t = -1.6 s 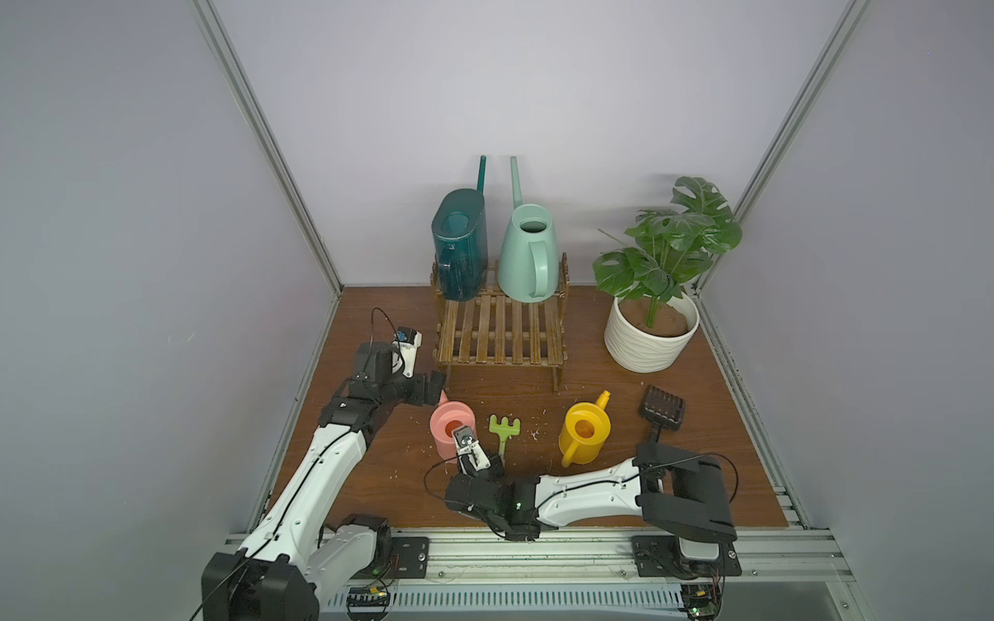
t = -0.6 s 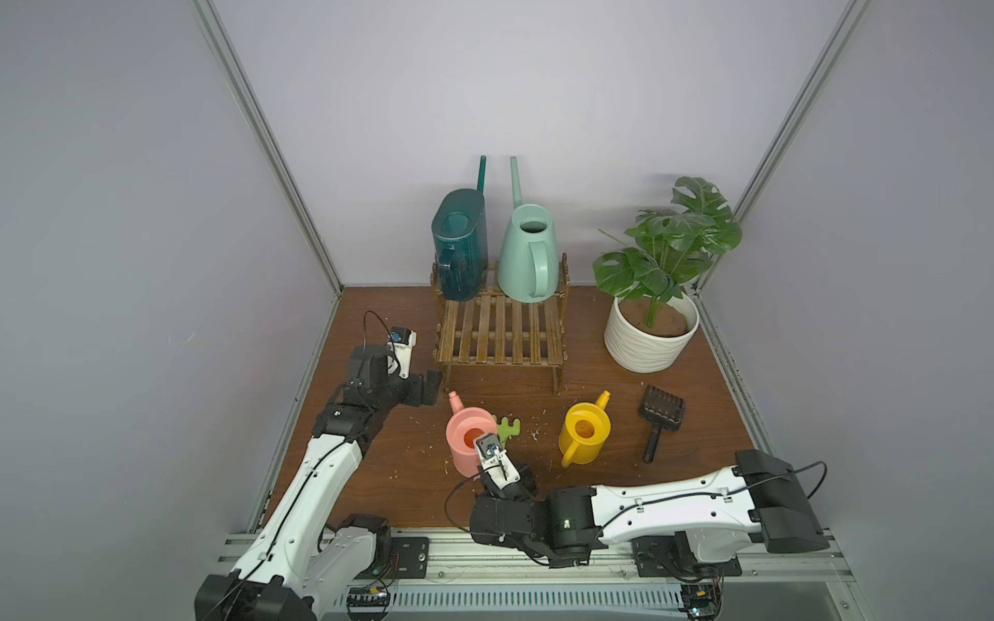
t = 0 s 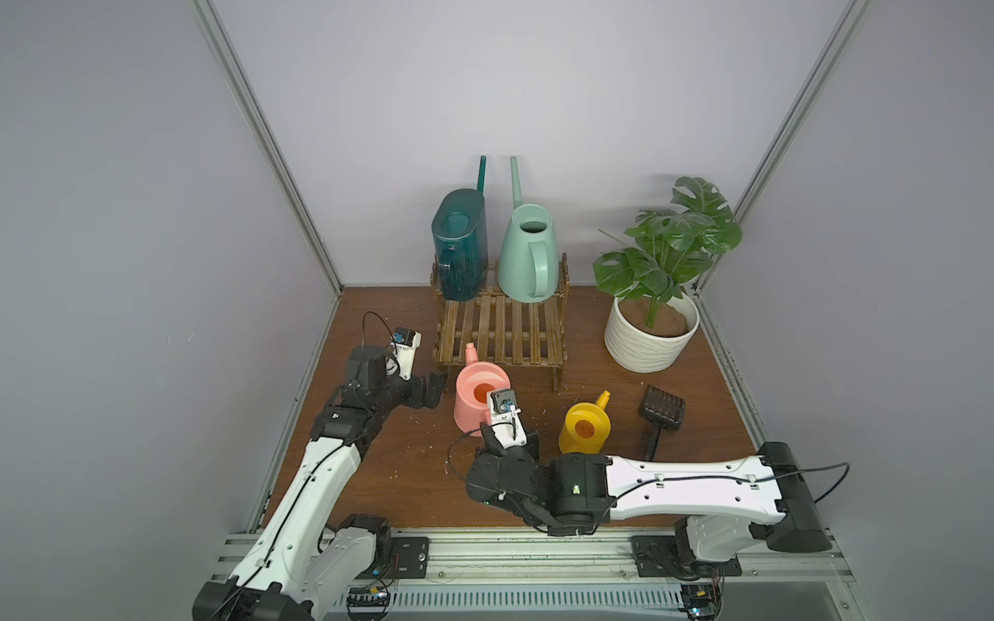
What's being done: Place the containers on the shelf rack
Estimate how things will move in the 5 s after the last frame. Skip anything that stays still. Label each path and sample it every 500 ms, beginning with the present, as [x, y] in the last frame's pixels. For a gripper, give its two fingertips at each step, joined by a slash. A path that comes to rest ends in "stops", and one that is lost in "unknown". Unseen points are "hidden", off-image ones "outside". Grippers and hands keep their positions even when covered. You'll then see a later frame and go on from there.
small pink watering can: [481, 394] [479, 366] [476, 343] [475, 337] [474, 331] stops
robot's left gripper: [410, 366]/[446, 376] [411, 366]/[447, 376] [411, 366]/[447, 377] [411, 366]/[447, 377] [411, 368]/[447, 379] [412, 367]/[447, 379] [413, 368]/[448, 380] [413, 368]/[448, 380] [413, 369]/[448, 380] [415, 370]/[449, 384] [468, 397]/[490, 429]
robot's right gripper: [485, 426]/[491, 424] [480, 382]/[486, 381] [478, 370]/[484, 369] [475, 363]/[480, 362] [475, 357]/[480, 356] [474, 354]/[480, 353] [473, 352]/[478, 352] [470, 351]/[480, 351] [465, 355]/[484, 353] [476, 365]/[499, 364] [533, 371]/[560, 374]

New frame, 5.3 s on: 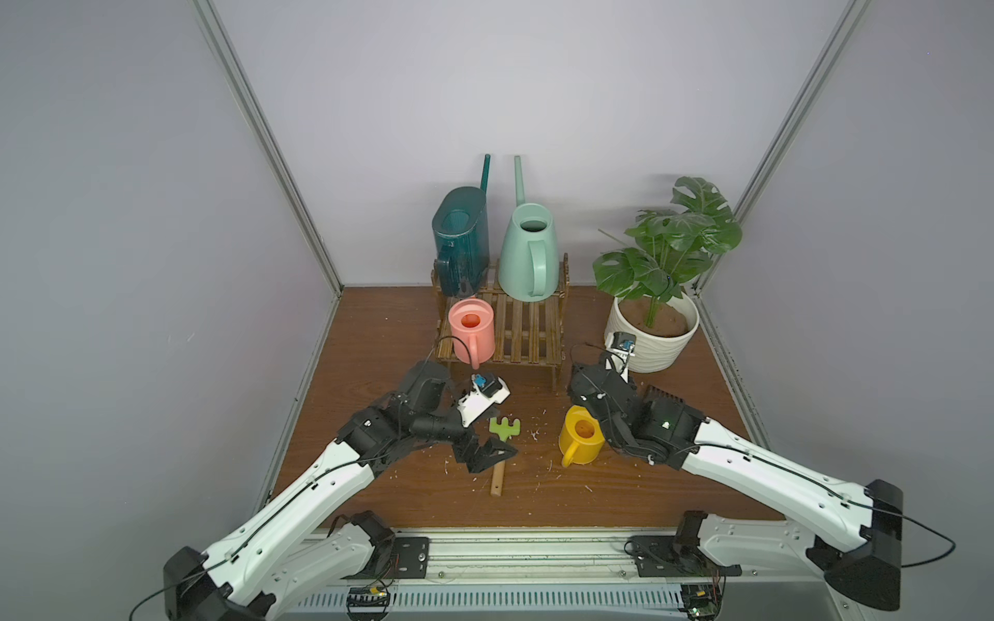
small yellow watering can: [584, 430] [584, 430] [587, 430] [593, 429] [594, 428] [600, 427] [599, 431] [582, 435] [556, 422] [531, 386] [528, 373]
robot's left gripper: [501, 416]/[516, 452] [549, 458]/[559, 500] [563, 453]/[583, 489] [569, 441]/[580, 459] [569, 444]/[575, 456] [579, 437]/[583, 445] [575, 436]/[578, 442] [559, 436]/[562, 442] [525, 428]/[528, 434] [508, 395]/[512, 399] [507, 384]/[512, 388]
robot's right gripper: [576, 365]/[604, 372] [629, 366]/[665, 383] [637, 367]/[674, 387] [640, 371]/[676, 391] [637, 376]/[672, 394] [636, 373]/[668, 391] [639, 372]/[672, 390] [634, 358]/[670, 374] [631, 351]/[668, 365] [617, 356]/[653, 365] [602, 355]/[637, 357]

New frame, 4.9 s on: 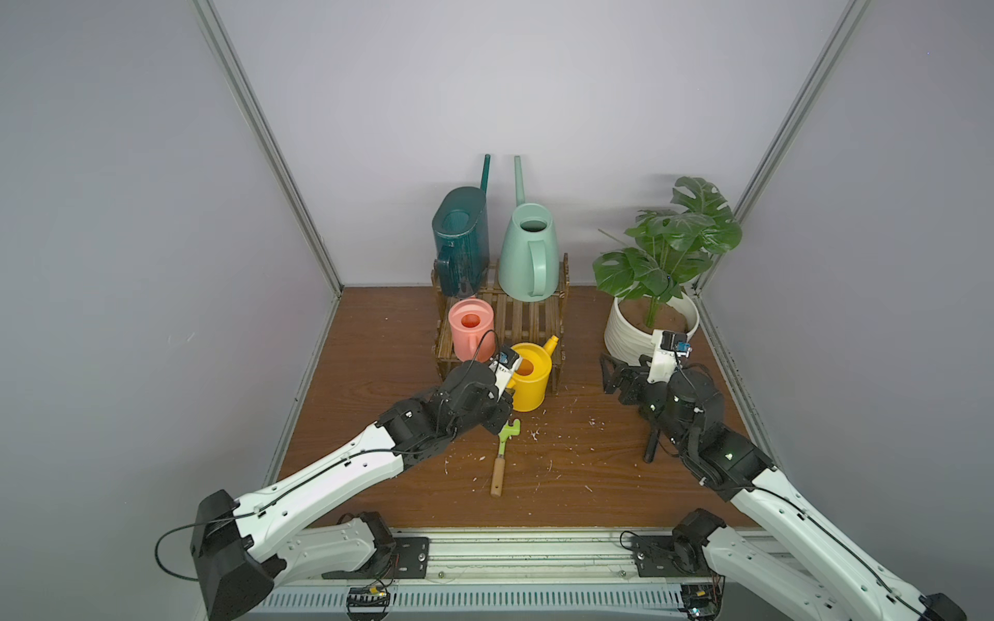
small yellow watering can: [528, 376] [530, 361] [532, 346] [530, 338] [532, 334] stops
robot's left gripper: [507, 388]/[512, 391] [512, 373]/[517, 376] [515, 363]/[520, 365] [514, 355]/[520, 357] [517, 352]/[522, 354] [517, 349]/[525, 352] [517, 350]/[528, 353] [521, 349]/[535, 353] [525, 350]/[539, 354] [520, 357]/[538, 362] [526, 362]/[544, 368]
robot's right gripper: [602, 356]/[638, 358] [592, 359]/[628, 357] [582, 364]/[619, 354] [589, 364]/[626, 352] [587, 365]/[623, 353] [586, 366]/[623, 355] [552, 374]/[586, 360] [545, 356]/[580, 345] [547, 346]/[582, 337] stops

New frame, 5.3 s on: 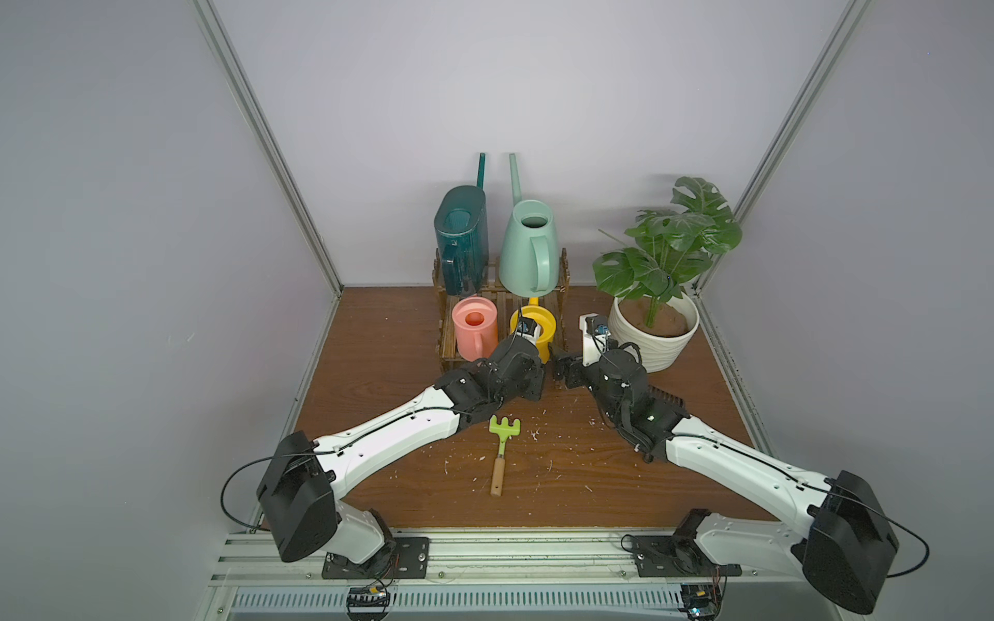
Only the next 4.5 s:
robot's left gripper: [527, 364]/[545, 369] [529, 360]/[548, 365] [529, 359]/[547, 365] [527, 359]/[548, 365] [523, 357]/[545, 364] [518, 359]/[541, 371] [439, 337]/[473, 351] [380, 347]/[418, 350] [380, 374]/[418, 374] [382, 373]/[419, 372]
robot's right gripper: [550, 344]/[586, 337] [551, 344]/[587, 338] [558, 346]/[594, 340] [563, 349]/[600, 343] [566, 349]/[604, 344] [577, 347]/[617, 343] [600, 343]/[643, 343] [637, 346]/[680, 352] [650, 361]/[690, 369] [640, 366]/[680, 370]

